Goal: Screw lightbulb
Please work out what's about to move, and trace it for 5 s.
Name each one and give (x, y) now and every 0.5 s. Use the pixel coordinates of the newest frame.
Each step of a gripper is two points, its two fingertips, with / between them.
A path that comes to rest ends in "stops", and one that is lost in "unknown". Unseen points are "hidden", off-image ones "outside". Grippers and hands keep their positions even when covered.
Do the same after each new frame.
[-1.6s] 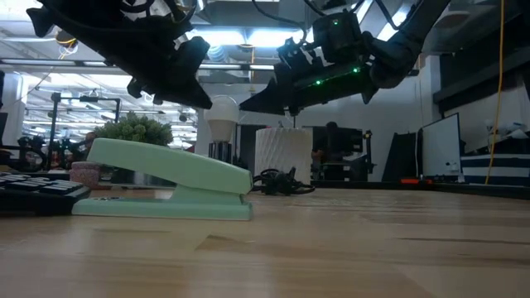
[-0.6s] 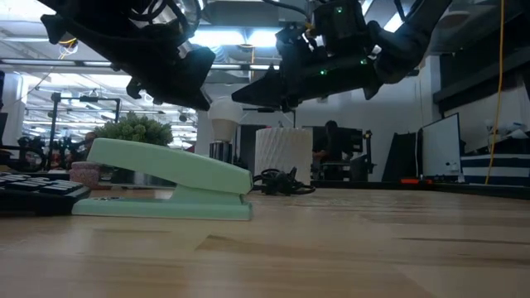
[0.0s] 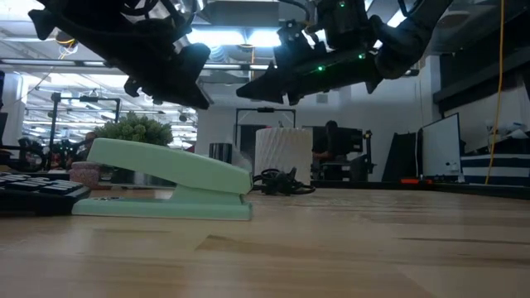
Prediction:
chrome lamp socket base: (220, 169) (220, 169) (220, 169) (220, 169) (220, 169) (220, 169) (221, 169) (226, 168) (231, 168) stops
white textured lampshade: (283, 159) (283, 159) (283, 159) (283, 159) (276, 159) (271, 159) stops
robot's left gripper: (206, 103)/(206, 103) (205, 104)/(205, 104) (204, 114)/(204, 114) (194, 143)/(194, 143) (195, 147)/(195, 147) (198, 159)/(198, 159) (215, 148)/(215, 148) (219, 146)/(219, 146) (215, 147)/(215, 147) (219, 144)/(219, 144) (235, 126)/(235, 127)
robot's right gripper: (239, 92)/(239, 92) (240, 94)/(240, 95) (253, 110)/(254, 111) (256, 125)/(261, 130) (250, 132)/(261, 144) (245, 142)/(257, 152) (243, 142)/(255, 150) (243, 142)/(255, 151) (242, 140)/(253, 149) (242, 141)/(253, 149) (258, 156)/(268, 161)

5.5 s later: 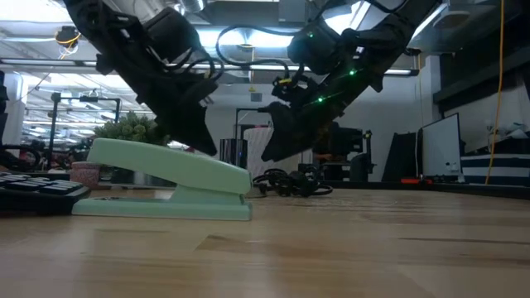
white lightbulb: hidden hidden hidden hidden hidden hidden (243, 158) (238, 122) (228, 64) (193, 41) (171, 78)
robot's left gripper: (214, 152)/(214, 152) (214, 152)/(215, 151) (218, 177)/(231, 167) (228, 178)/(242, 166) (224, 184)/(238, 173) (229, 185)/(240, 177) (235, 168)/(243, 161) (229, 133)/(237, 125) (216, 77)/(220, 66) (182, 62)/(185, 50) (162, 99)/(166, 90)
robot's right gripper: (264, 158)/(275, 159) (257, 180)/(267, 178) (252, 177)/(261, 176) (246, 185)/(255, 184) (239, 185)/(248, 185) (239, 186)/(249, 186) (257, 175)/(266, 175) (265, 154)/(274, 155) (270, 117)/(278, 121) (292, 89)/(300, 93) (300, 72)/(306, 78)

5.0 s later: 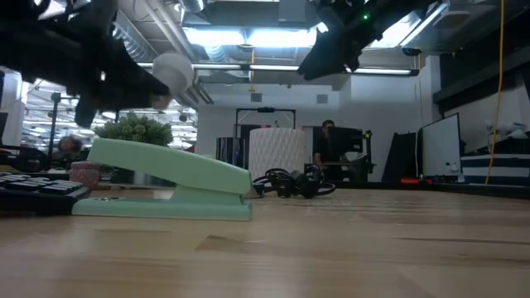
white lightbulb: (171, 78) (212, 88) (226, 92) (220, 91) (229, 96) (241, 103) (246, 106) stops
robot's left gripper: (162, 99)/(166, 90) (199, 120)/(205, 112) (231, 118)/(238, 112) (209, 117)/(210, 113) (228, 119)/(227, 116) (236, 134)/(234, 131) (238, 138)/(237, 135) stops
robot's right gripper: (300, 72)/(306, 78) (288, 61)/(296, 69) (271, 77)/(278, 86) (262, 76)/(268, 86) (259, 64)/(264, 76) (259, 64)/(264, 76) (257, 58)/(260, 71) (254, 73)/(260, 85) (252, 72)/(258, 84) (252, 65)/(253, 68) (254, 74)/(255, 77)

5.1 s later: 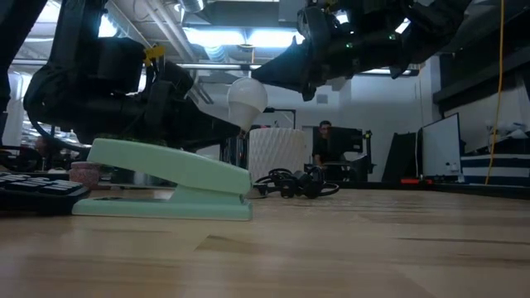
white lightbulb: (246, 106) (243, 106) (242, 106) (241, 108) (241, 111) (240, 112) stops
robot's left gripper: (238, 140)/(236, 136) (238, 140)/(236, 137) (238, 140)/(236, 137) (239, 141)/(237, 136) (239, 138)/(237, 136) (238, 136)/(239, 132) (239, 136)/(239, 133) (234, 140)/(234, 134) (226, 148)/(226, 138) (227, 123)/(227, 110) (207, 138)/(206, 126)
robot's right gripper: (254, 75)/(255, 77) (247, 78)/(247, 80) (245, 78)/(245, 81) (245, 83)/(246, 85) stops

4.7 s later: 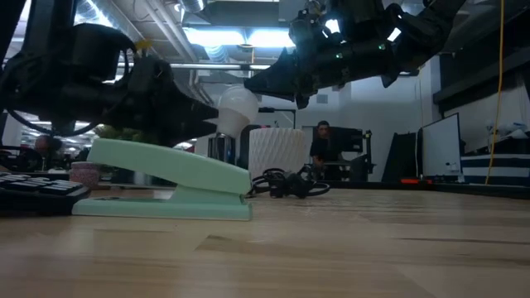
white lightbulb: (235, 113) (237, 113) (239, 113) (243, 114) (244, 114) (244, 114) (244, 114) (245, 115) stops
chrome lamp socket base: (222, 167) (227, 167) (232, 167) (240, 168) (245, 168) stops
bundled black power cord: (288, 184) (291, 184) (294, 184) (303, 184) (308, 185) stops
robot's left gripper: (218, 129)/(217, 115) (203, 145)/(201, 134) (214, 162)/(215, 154) (231, 160)/(232, 156) (226, 157)/(226, 155) (222, 90)/(222, 90) (231, 94)/(231, 94) (231, 100)/(231, 100) (229, 105)/(229, 105) (228, 103)/(228, 103) (227, 96)/(227, 96)

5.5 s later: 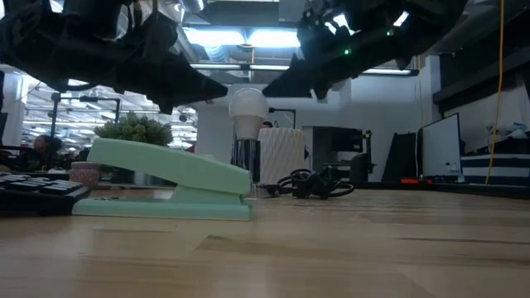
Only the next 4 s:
robot's left gripper: (226, 91)/(226, 91) (224, 88)/(224, 88) (230, 77)/(230, 77) (232, 98)/(232, 98) (231, 104)/(231, 104) (227, 113)/(227, 113) (225, 118)/(225, 118) (225, 107)/(225, 107) (224, 100)/(224, 100)
robot's right gripper: (264, 91)/(265, 92) (264, 103)/(265, 104) (264, 103)/(265, 104) (265, 106)/(266, 107) (265, 108)/(266, 109) (265, 104)/(265, 106) (268, 110)/(268, 111) (287, 103)/(288, 103) (268, 107)/(270, 107)

